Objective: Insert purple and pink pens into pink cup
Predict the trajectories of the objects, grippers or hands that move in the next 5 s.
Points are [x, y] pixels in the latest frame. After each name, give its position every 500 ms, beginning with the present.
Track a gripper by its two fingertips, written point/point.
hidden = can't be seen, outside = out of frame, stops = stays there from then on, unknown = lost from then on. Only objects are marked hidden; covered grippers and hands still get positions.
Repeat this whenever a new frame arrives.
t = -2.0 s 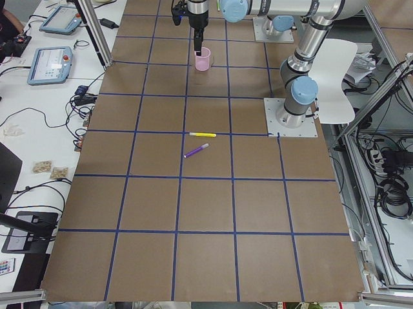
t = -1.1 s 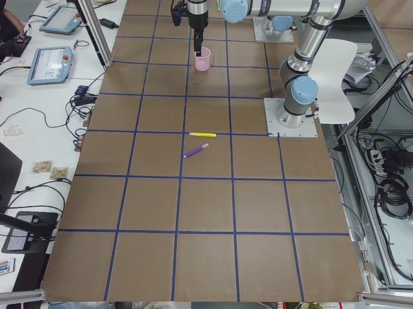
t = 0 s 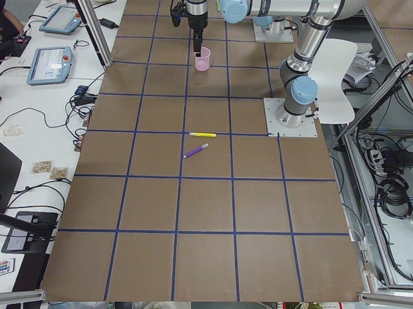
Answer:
purple pen: [196, 151] [196, 151] [196, 151] [196, 151] [196, 151] [196, 151] [196, 151] [196, 150] [194, 149] [192, 148] [173, 127]
pink pen: hidden hidden hidden hidden hidden hidden hidden [191, 17] [193, 29] [194, 42] [197, 47]
robot's left gripper: [199, 57]/[200, 43] [198, 58]/[200, 44] [199, 64]/[200, 50] [199, 64]/[200, 50] [196, 73]/[196, 58] [190, 108]/[185, 93] [185, 146]/[177, 131] [188, 159]/[180, 147] [187, 158]/[184, 153] [184, 157]/[182, 154] [160, 135]/[158, 133]
robot's right gripper: outside [202, 2]/outside [203, 3]/outside [202, 4]/[198, 1] [201, 1]/[199, 0] outside [183, 0]/outside [183, 20]/[182, 19] [187, 34]/[186, 32] [184, 42]/[184, 40] [187, 47]/[187, 45]

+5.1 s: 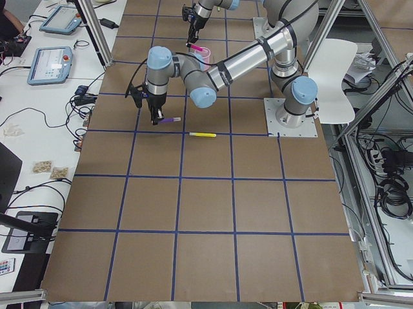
purple pen: [167, 120] [161, 82] [166, 63] [174, 48] [185, 46] [196, 45] [200, 50] [201, 53] stops
pink pen: [197, 48] hidden hidden [201, 57] stops
robot's left gripper: [155, 124]/[154, 122] [148, 81]/[147, 79] [155, 58]/[154, 56] [166, 49]/[165, 47] [181, 46]/[179, 44] [189, 46]/[187, 44] [192, 51]/[190, 49] [194, 52]/[192, 50] [199, 52]/[190, 43] [199, 48]/[191, 38] [188, 42]/[184, 32]
robot's right gripper: [189, 48]/[188, 46] [190, 49]/[189, 45] [184, 42]/[184, 33] [180, 18]/[181, 9] [186, 2]/outside outside stops

